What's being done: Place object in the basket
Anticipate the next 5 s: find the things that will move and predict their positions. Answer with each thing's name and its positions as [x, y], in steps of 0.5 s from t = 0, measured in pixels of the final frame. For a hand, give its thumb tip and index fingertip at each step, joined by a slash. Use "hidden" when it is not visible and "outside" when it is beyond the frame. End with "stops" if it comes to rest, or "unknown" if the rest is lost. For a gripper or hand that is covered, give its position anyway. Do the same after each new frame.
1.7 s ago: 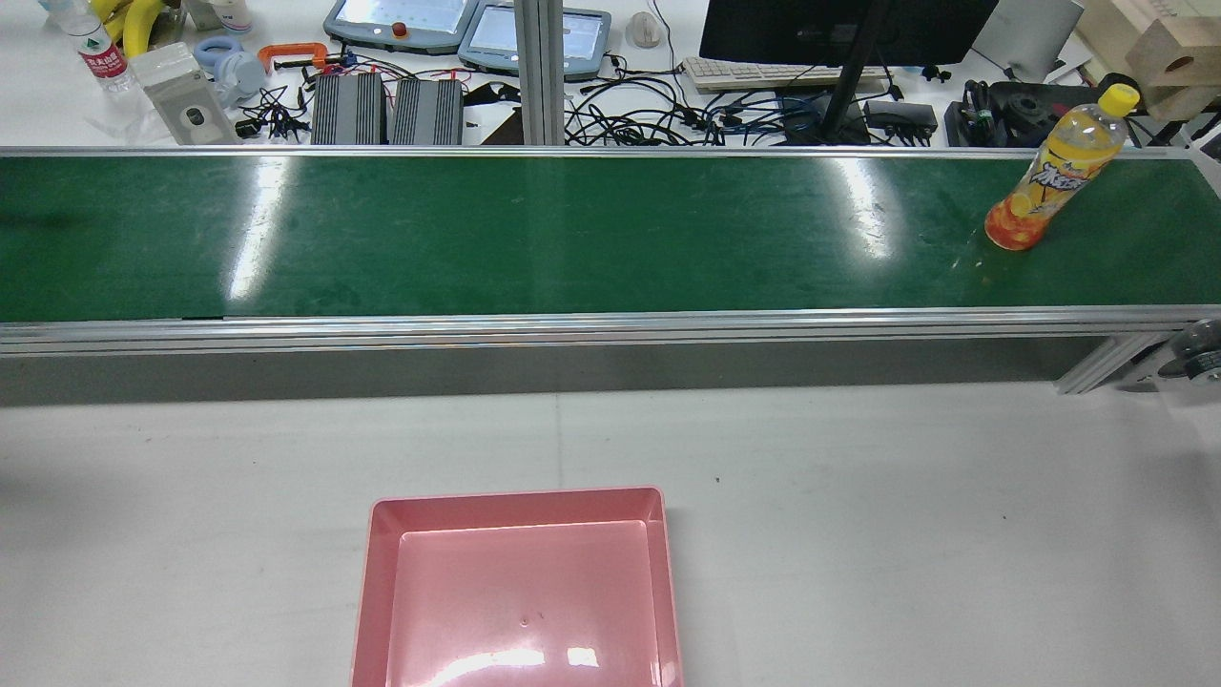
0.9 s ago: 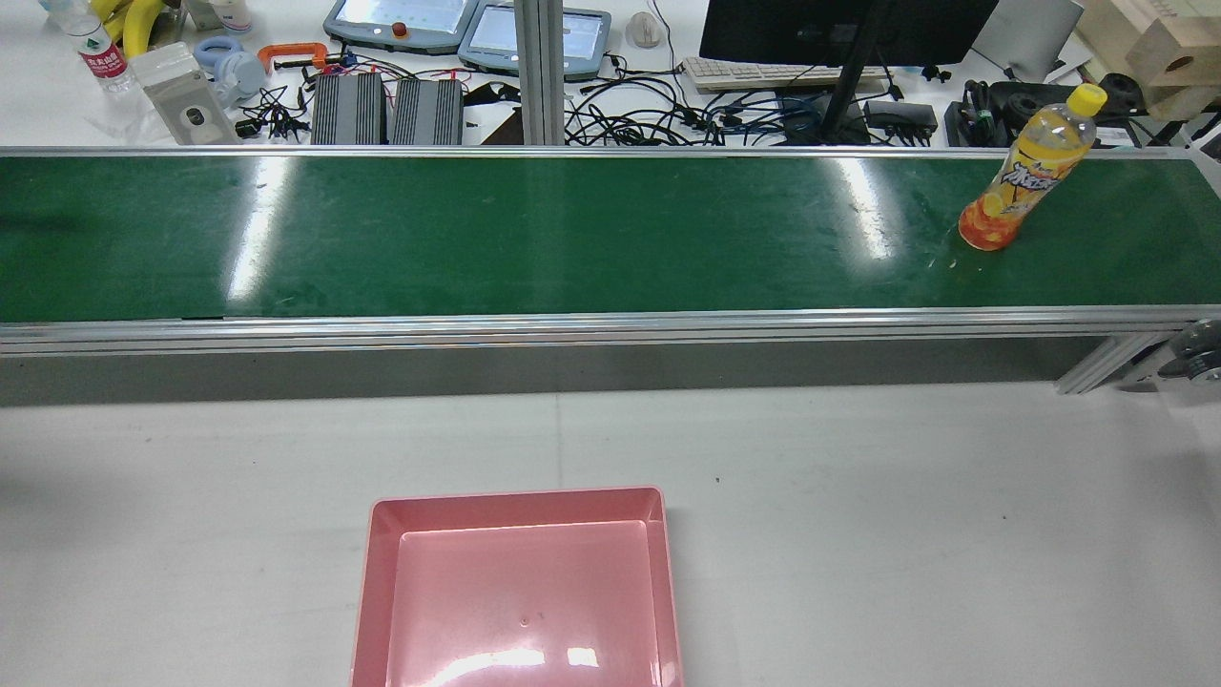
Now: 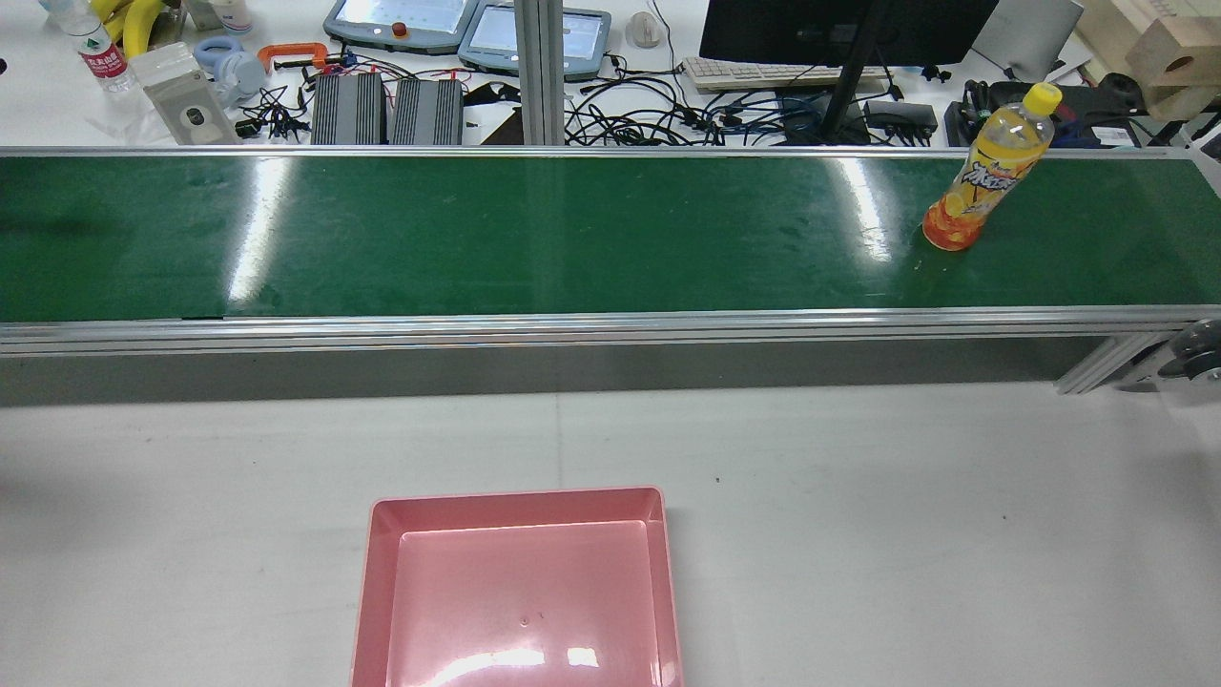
yellow-capped orange drink bottle: [990, 170] [972, 170] [955, 170] [937, 170] [919, 170] [901, 170] [887, 170] [875, 170] [850, 170] [833, 170] [819, 170]

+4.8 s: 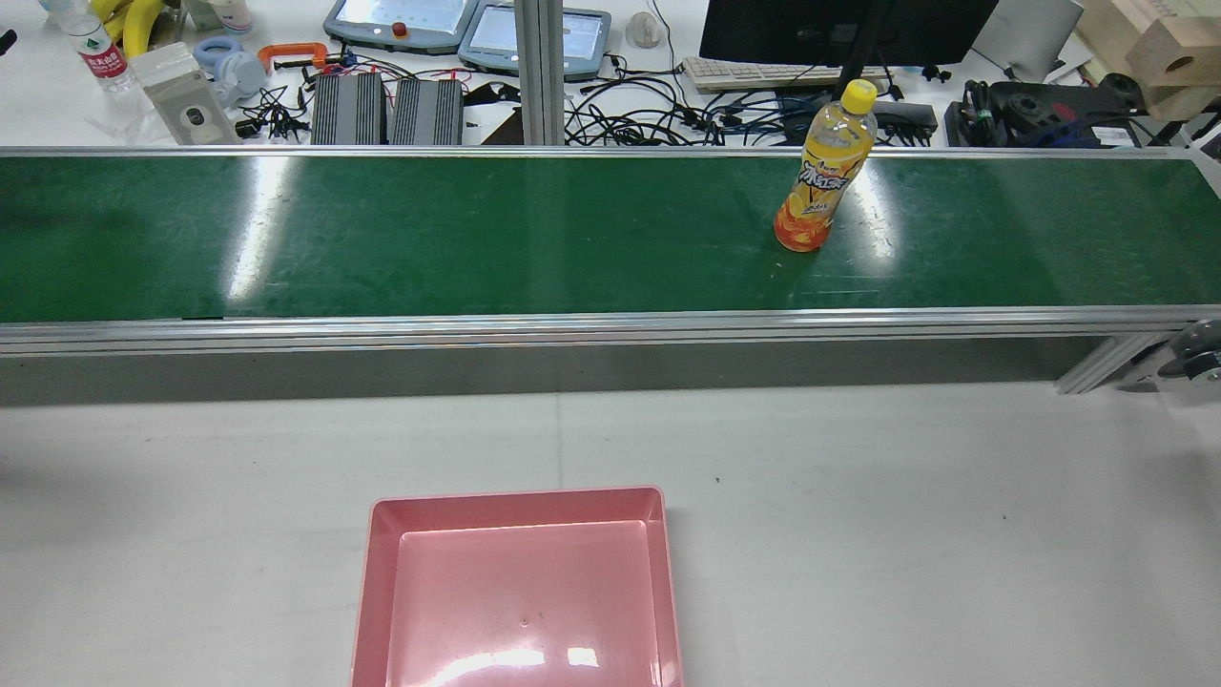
yellow-capped orange drink bottle: [826, 170] [806, 170] [786, 170] [767, 170] [748, 170] [730, 170] [718, 170] [693, 170] [671, 168] [646, 168] [633, 168]
five-fingered robot hand: [0, 95]/[0, 2] outside outside outside outside [0, 130]/[0, 15] [0, 138]/[0, 17] [0, 146]/[3, 19] [0, 153]/[14, 19] stops

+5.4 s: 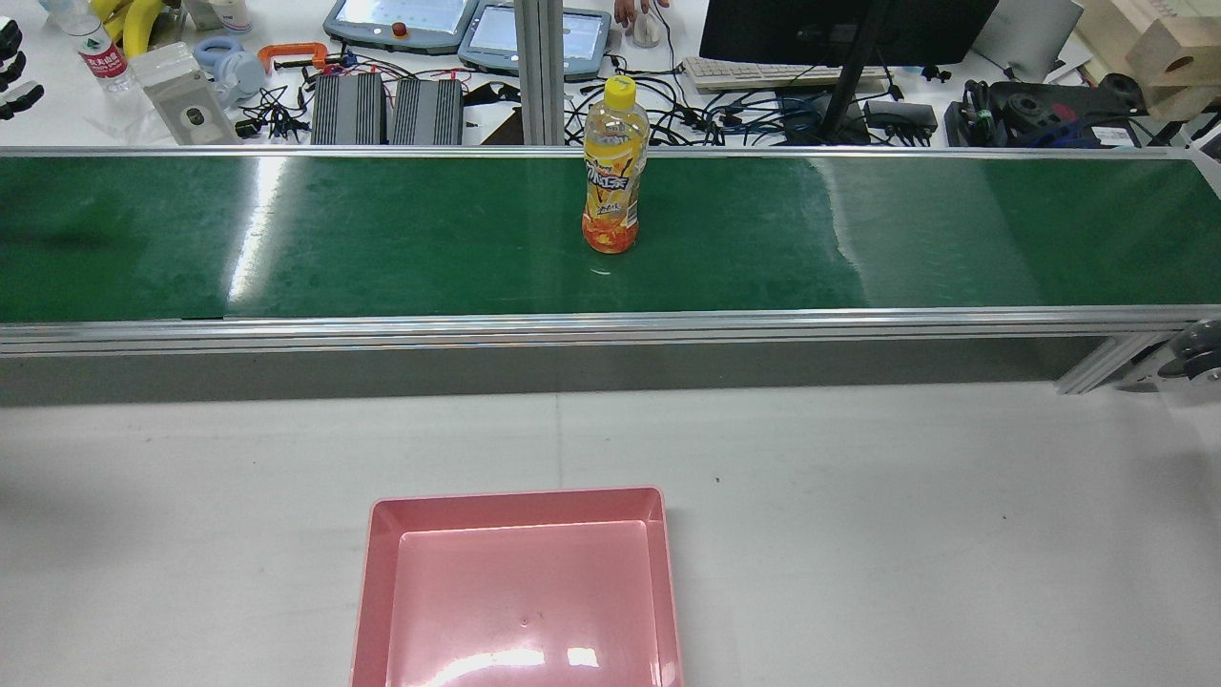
yellow-capped orange drink bottle: [614, 168] [589, 168] [564, 168] [539, 168] [520, 168] [505, 168] [478, 168] [459, 166] [441, 166] [422, 166] [403, 166]
five-fingered robot hand: [0, 153]/[15, 19] [9, 152]/[25, 17] [18, 151]/[35, 15] [61, 149]/[78, 12] [132, 123]/[137, 2] [199, 137]/[216, 2] [251, 166]/[267, 24] [294, 192]/[316, 46] [313, 193]/[332, 47] [326, 189]/[341, 43] [340, 186]/[352, 41]

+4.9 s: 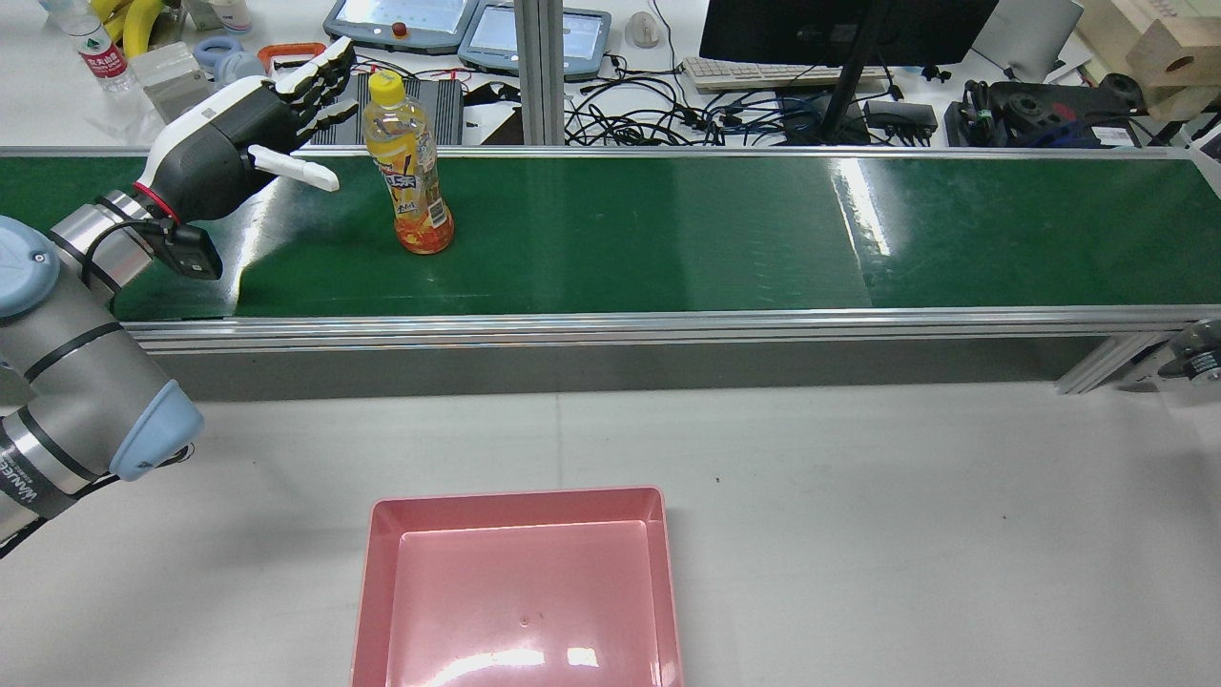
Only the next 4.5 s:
yellow-capped orange drink bottle: [406, 166] [378, 166] [362, 166] [363, 167] [369, 172] [383, 186] [504, 364] [554, 451] [532, 539] [500, 658]
five-fingered robot hand: [338, 185]/[349, 40] [360, 192]/[373, 49] [376, 203]/[396, 66] [381, 206]/[405, 85] [387, 205]/[415, 131] [400, 216]/[431, 183] [516, 406]/[557, 333] [555, 501]/[634, 414] [538, 523]/[623, 405] [525, 540]/[582, 374]

